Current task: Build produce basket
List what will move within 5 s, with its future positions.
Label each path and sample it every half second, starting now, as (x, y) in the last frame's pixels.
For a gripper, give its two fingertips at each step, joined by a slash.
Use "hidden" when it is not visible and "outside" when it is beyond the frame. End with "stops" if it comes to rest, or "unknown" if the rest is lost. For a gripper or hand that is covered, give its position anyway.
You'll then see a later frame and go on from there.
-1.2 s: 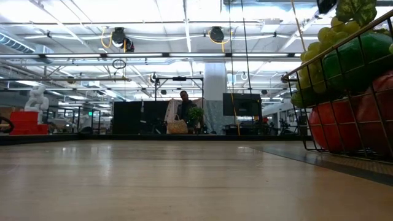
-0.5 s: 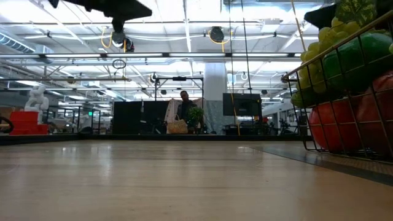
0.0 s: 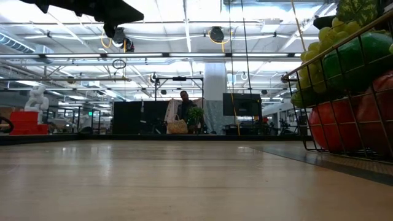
robot's left gripper: (144, 16)/(144, 16) (145, 14)/(145, 14) (143, 12)/(143, 11) (124, 25)/(124, 25) (114, 53)/(114, 53) (106, 47)/(106, 47) (95, 55)/(95, 55) (91, 50)/(91, 50) stops
robot's right gripper: (315, 27)/(315, 27) (307, 37)/(307, 37) (307, 60)/(307, 60) (312, 68)/(312, 68) stops

